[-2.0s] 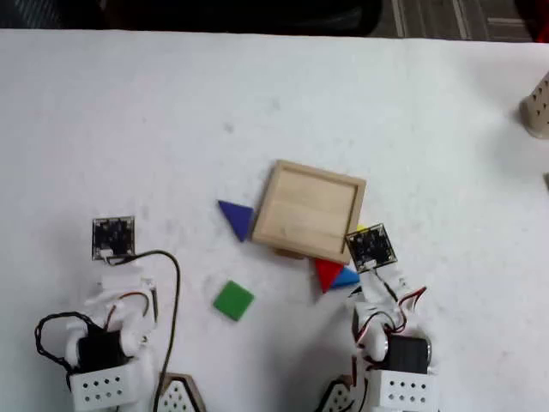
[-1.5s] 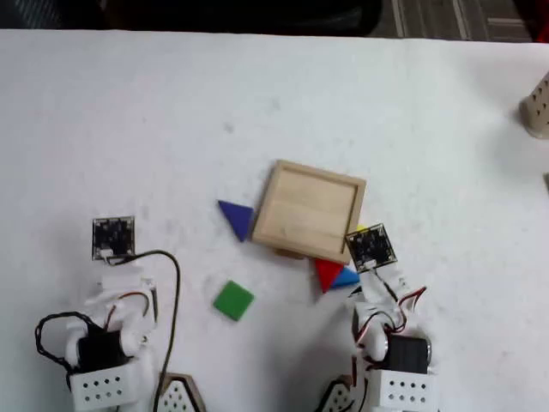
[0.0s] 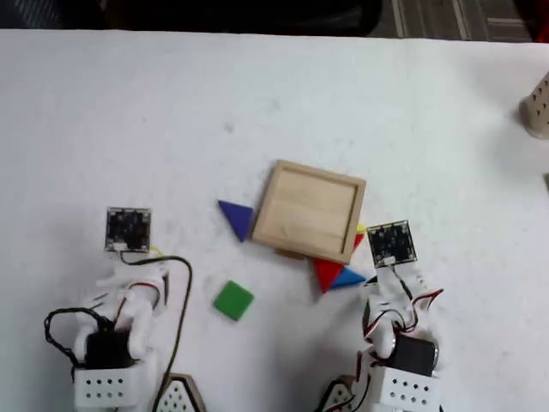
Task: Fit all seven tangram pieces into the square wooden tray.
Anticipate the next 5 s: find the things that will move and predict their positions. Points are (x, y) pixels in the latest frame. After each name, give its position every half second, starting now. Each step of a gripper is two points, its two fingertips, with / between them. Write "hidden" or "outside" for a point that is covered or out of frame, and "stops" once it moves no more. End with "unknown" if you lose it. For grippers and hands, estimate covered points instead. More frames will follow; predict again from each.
square wooden tray: (309, 211) (309, 211) (309, 211) (309, 211) (309, 211) (309, 211) (295, 177) (295, 177) (295, 178) (294, 179) (237, 179)
dark blue triangle: (238, 217) (238, 217) (238, 217) (238, 217) (238, 217) hidden hidden hidden hidden (226, 216) (223, 218)
left gripper: (131, 252)/(148, 246) (135, 252)/(188, 239) (141, 249)/(158, 245) (141, 249)/(158, 245) (137, 223)/(157, 215) (259, 206)/(281, 221) (263, 203)/(294, 211) (259, 193)/(284, 199) (255, 182)/(274, 187) (250, 172)/(264, 174) (193, 183)/(206, 183)
right gripper: (381, 270)/(392, 268) (381, 270)/(392, 268) (371, 251)/(388, 246) (374, 220)/(389, 218) (395, 226)/(409, 227) (398, 225)/(413, 226) (400, 226)/(414, 227) (399, 225)/(414, 226) (399, 225)/(413, 226) (398, 225)/(413, 226) (352, 223)/(366, 220)

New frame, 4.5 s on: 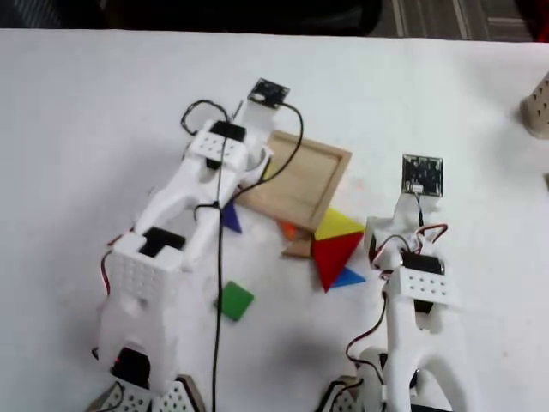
square wooden tray: (294, 179) (237, 179) (180, 180) (123, 181) (123, 181) (123, 181) (135, 189) (151, 200) (167, 210) stops
dark blue triangle: (226, 216) (223, 218) (219, 220) (215, 222) (215, 222) (215, 222) (222, 229) (230, 237) (238, 245) stops
left gripper: (250, 172)/(264, 174) (193, 183)/(206, 183) (136, 194)/(148, 192) (78, 205)/(89, 201) (81, 204)/(92, 200) (94, 180)/(106, 177) (105, 183)/(117, 181) (115, 194)/(128, 193) (125, 204)/(138, 204) (102, 205)/(114, 203) (84, 206)/(95, 203)
right gripper: (398, 225)/(413, 226) (352, 223)/(366, 220) (306, 221)/(319, 215) (260, 219)/(272, 209) (229, 254)/(237, 241) (238, 248)/(248, 236) (252, 239)/(263, 227) (266, 231)/(278, 220) (280, 223)/(293, 213) (254, 238)/(264, 221) (234, 253)/(240, 229)

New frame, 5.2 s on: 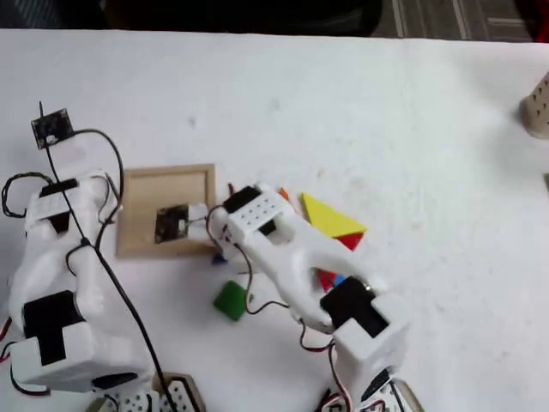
square wooden tray: (167, 210) (167, 210) (167, 210) (167, 210) (167, 210) (165, 209) (164, 209) (160, 208) (157, 208) stops
dark blue triangle: (236, 247) (235, 245) (234, 245) (234, 245) (232, 243) (230, 239) hidden hidden (215, 237) stops
right gripper: (235, 258)/(238, 231) (233, 257)/(236, 231) (230, 254)/(232, 228) (229, 252)/(232, 227) (228, 248)/(231, 224) (226, 243)/(228, 221) (222, 245)/(221, 223) (216, 242)/(214, 219) (221, 233)/(222, 211) (218, 238)/(218, 215) (215, 239)/(212, 216)

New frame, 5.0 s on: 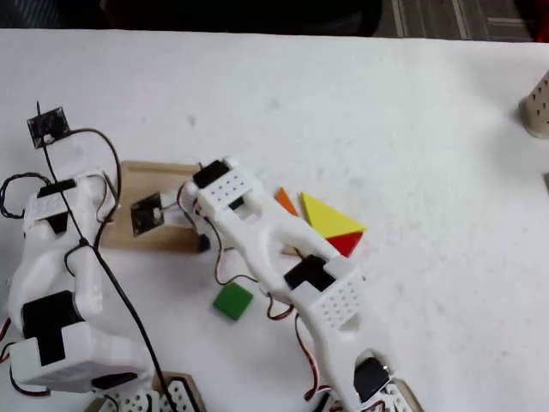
dark blue triangle: (212, 235) (212, 235) (212, 235) (210, 235) (204, 235) (201, 235) hidden hidden hidden hidden (238, 247)
left gripper: (81, 205)/(93, 202) (81, 205)/(93, 202) (81, 205)/(93, 202) (78, 206)/(90, 202) (69, 208)/(81, 203) (63, 209)/(75, 204) stops
right gripper: (215, 239)/(213, 215) (214, 240)/(210, 217) (217, 237)/(214, 214) (221, 235)/(219, 212) (215, 234)/(214, 211) (210, 233)/(211, 211) (203, 236)/(210, 215) (197, 238)/(208, 219) (199, 242)/(212, 223) (220, 248)/(227, 227) (241, 255)/(242, 231)

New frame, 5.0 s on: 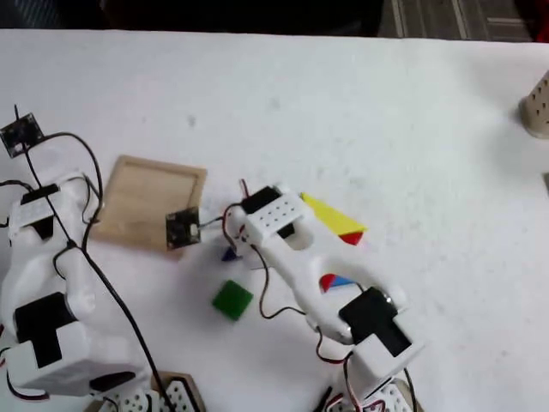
square wooden tray: (148, 205) (148, 205) (148, 205) (148, 205) (148, 205) (148, 205) (148, 205) (148, 205) (149, 205) (158, 209) (185, 221)
dark blue triangle: (238, 247) hidden hidden hidden hidden hidden hidden hidden (282, 235) (303, 232) (304, 232)
left gripper: (63, 209)/(75, 204) (63, 209)/(75, 204) (63, 209)/(75, 204) (63, 209)/(75, 204) (63, 209)/(75, 204) (63, 209)/(75, 204) (63, 209)/(75, 204) (56, 204)/(68, 199) (38, 185)/(51, 180) (103, 191)/(116, 189) (127, 200)/(139, 200)
right gripper: (243, 255)/(243, 231) (236, 264)/(232, 240) (236, 263)/(232, 239) (236, 254)/(235, 240) (239, 250)/(240, 240) (249, 245)/(251, 237) (249, 244)/(250, 235) (252, 240)/(256, 232) (278, 236)/(286, 229) (300, 234)/(307, 228) (293, 233)/(301, 227)

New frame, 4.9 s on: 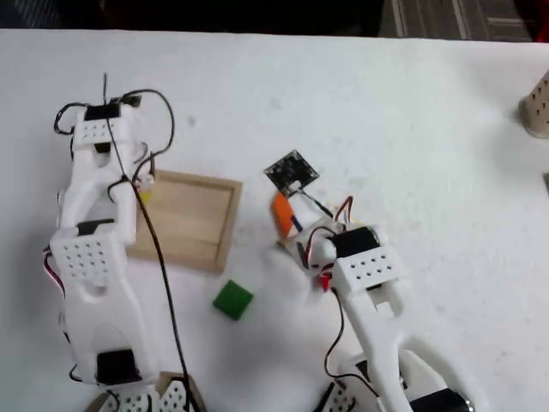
square wooden tray: (184, 221) (185, 221) (186, 221) (186, 221) (186, 221) (186, 221) (186, 221) (192, 216) (195, 213) stops
dark blue triangle: (304, 232) hidden hidden hidden (205, 210) hidden hidden hidden hidden (232, 191) (232, 191)
left gripper: (131, 198)/(143, 198) (111, 207)/(123, 206) (91, 216)/(103, 213) (70, 225)/(82, 221) stops
right gripper: (300, 233)/(308, 227) (265, 229)/(272, 223) (229, 225)/(237, 218) (194, 221)/(202, 214) (200, 204)/(208, 197) (195, 208)/(202, 199) (196, 214)/(203, 205) (210, 202)/(218, 194) (219, 195)/(229, 187) (236, 189)/(251, 179) (273, 194)/(289, 186)

